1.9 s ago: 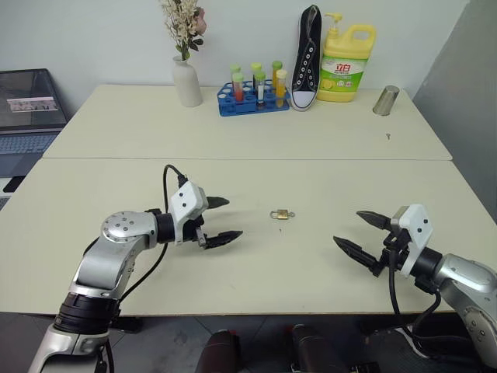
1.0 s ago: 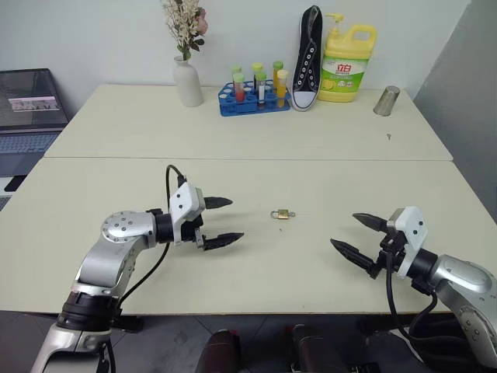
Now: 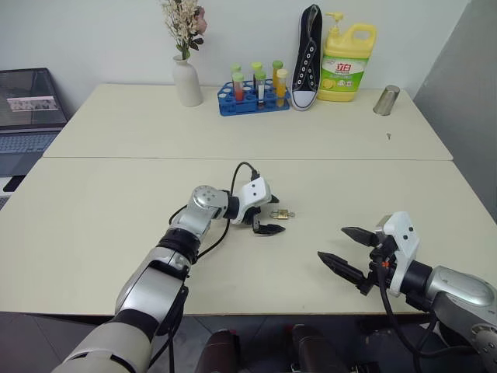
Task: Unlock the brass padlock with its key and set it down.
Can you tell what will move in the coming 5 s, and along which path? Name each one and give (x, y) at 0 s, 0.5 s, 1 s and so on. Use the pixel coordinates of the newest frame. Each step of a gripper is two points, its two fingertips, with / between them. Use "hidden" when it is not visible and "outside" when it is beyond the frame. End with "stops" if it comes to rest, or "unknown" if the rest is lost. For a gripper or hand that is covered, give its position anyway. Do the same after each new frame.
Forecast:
brass padlock: (281, 214) (280, 214) (276, 218) (266, 223) (262, 223) (259, 224) stops
small silver padlock key: (292, 214) (291, 214) (286, 218) (277, 223) (275, 224) (272, 224) stops
left gripper: (280, 201)/(286, 228) (285, 204)/(289, 224) (280, 213)/(283, 224) (272, 218)/(274, 228) (269, 217)/(270, 228) (266, 216)/(266, 228) stops
right gripper: (341, 228)/(318, 252) (340, 228)/(316, 250) (341, 223)/(317, 248) (330, 218)/(309, 245) (307, 216)/(291, 245) (284, 215)/(274, 245) (276, 218)/(269, 240) (274, 221)/(271, 233) (271, 224)/(271, 226) stops

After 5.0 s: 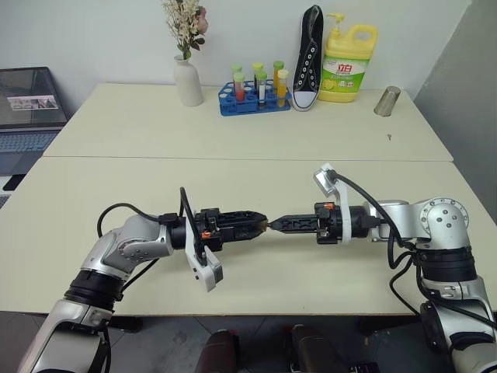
brass padlock: (257, 225) (258, 229) (258, 225) (259, 223) (259, 223) (259, 223) (268, 216) (273, 212) stops
left gripper: (267, 218)/(266, 229) (267, 222)/(266, 233) (267, 218)/(266, 230) (269, 217)/(268, 228) (268, 217)/(267, 228) (267, 217)/(266, 228) (265, 208)/(266, 242) (266, 194)/(267, 208) (265, 200)/(265, 203) (267, 207)/(268, 210) (271, 203)/(272, 207)
right gripper: (269, 225)/(268, 225) (270, 225)/(269, 227) (280, 213)/(266, 235) (268, 211)/(257, 227) (265, 216)/(257, 226) (262, 221)/(257, 225) (273, 215)/(268, 220) (278, 212)/(273, 218) stops

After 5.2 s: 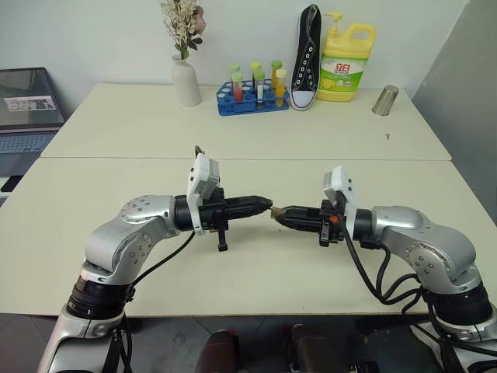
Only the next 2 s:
brass padlock: (274, 211) (275, 215) (277, 233) (278, 241) (283, 242)
left gripper: (273, 201)/(273, 204) (255, 210)/(255, 223) (243, 222)/(239, 266) (248, 227)/(244, 271) (250, 226)/(249, 270)
right gripper: (279, 210)/(274, 218) (280, 216)/(276, 223) (282, 234)/(278, 239) (288, 241)/(282, 248) (311, 238)/(296, 255)

